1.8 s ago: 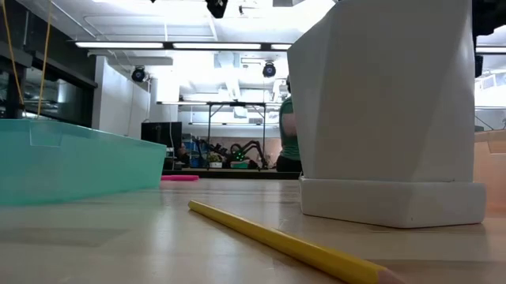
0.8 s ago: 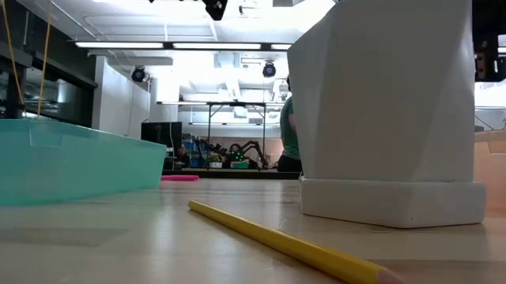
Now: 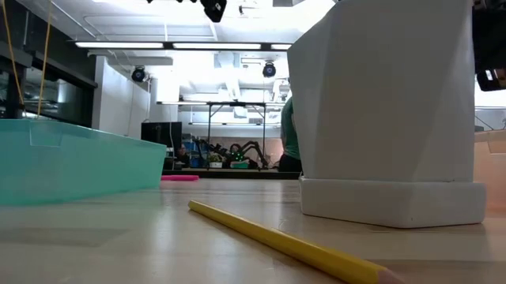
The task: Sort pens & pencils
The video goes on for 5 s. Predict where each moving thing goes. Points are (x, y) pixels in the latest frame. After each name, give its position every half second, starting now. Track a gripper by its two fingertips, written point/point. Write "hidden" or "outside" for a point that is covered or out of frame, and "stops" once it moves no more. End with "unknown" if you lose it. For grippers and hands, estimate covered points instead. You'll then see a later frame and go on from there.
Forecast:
robot's left gripper: outside outside outside outside outside outside (204, 4)/outside (192, 24)/(189, 17) (185, 58)/(182, 52) (165, 118)/(165, 116) (168, 144)/(166, 144)
robot's right gripper: (450, 88)/(450, 89) (467, 116)/(467, 116) (457, 129)/(457, 130) (449, 128)/(456, 134) (443, 128)/(452, 135) (422, 119)/(431, 128) (371, 98)/(378, 108) (338, 71)/(343, 80) (325, 71)/(329, 80) (313, 70)/(316, 79) (314, 70)/(316, 80)

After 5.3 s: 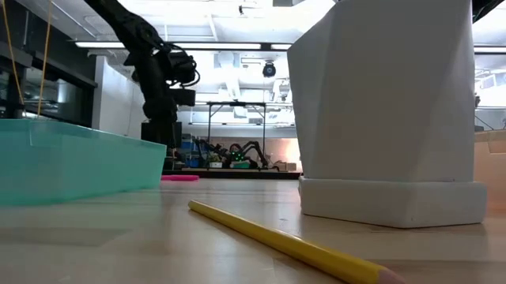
robot's left gripper: (173, 146)/(173, 146) (168, 160)/(167, 160) (161, 161)/(161, 160) (163, 162)/(162, 161) (166, 165)/(164, 164) (175, 166)/(173, 166) (175, 168)/(173, 168) (174, 170)/(172, 169) (170, 175)/(168, 174) stops

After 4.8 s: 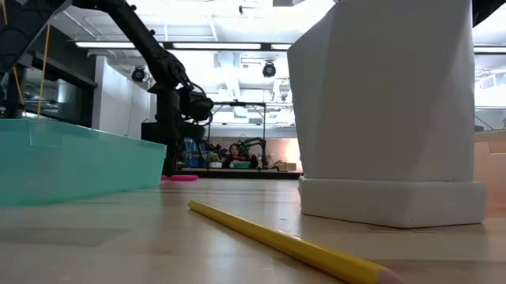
pink pen: (174, 178) (173, 178) (176, 166) (179, 150) (171, 134) (145, 117) (115, 112) (88, 120) hidden hidden hidden
robot's left gripper: (170, 175)/(168, 175) (169, 177)/(168, 177) (170, 177)/(169, 177) (180, 161)/(180, 161) (182, 127)/(181, 127) (158, 112)/(157, 111) (126, 111)/(125, 109) (100, 123)/(99, 122) (96, 129)/(94, 124) (143, 90)/(143, 83) (179, 9)/outside
robot's right gripper: (317, 74)/(319, 82) (318, 74)/(319, 83) (318, 76)/(320, 84) (318, 76)/(320, 84) (318, 77)/(320, 85) (318, 76)/(320, 85) (319, 75)/(320, 84) (319, 73)/(320, 82) (320, 71)/(321, 80) (329, 13)/(327, 24) outside

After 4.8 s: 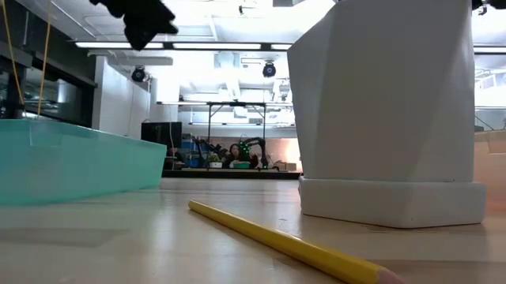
robot's left gripper: (178, 34)/(175, 24) outside outside outside outside outside outside outside outside outside outside

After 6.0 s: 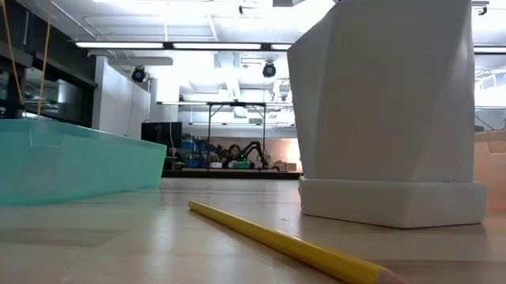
robot's left gripper: outside outside outside outside outside outside (168, 4)/outside (176, 46)/(156, 27) (163, 84)/(135, 72) (179, 107)/(154, 100) (182, 153)/(161, 153)

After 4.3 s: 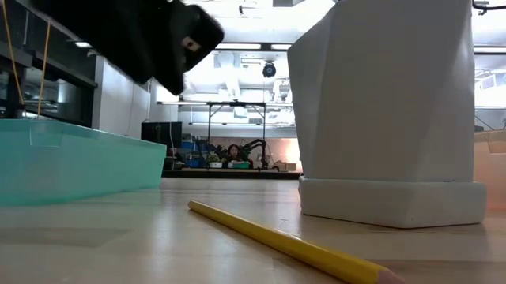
robot's left gripper: (184, 94)/(160, 86) (182, 145)/(160, 144) (189, 164)/(170, 166) (221, 155)/(208, 158) (220, 174)/(204, 177) (213, 198)/(195, 203) (237, 175)/(220, 178) (221, 186)/(202, 191) (229, 186)/(214, 190) (213, 193)/(194, 196) (213, 193)/(194, 196)

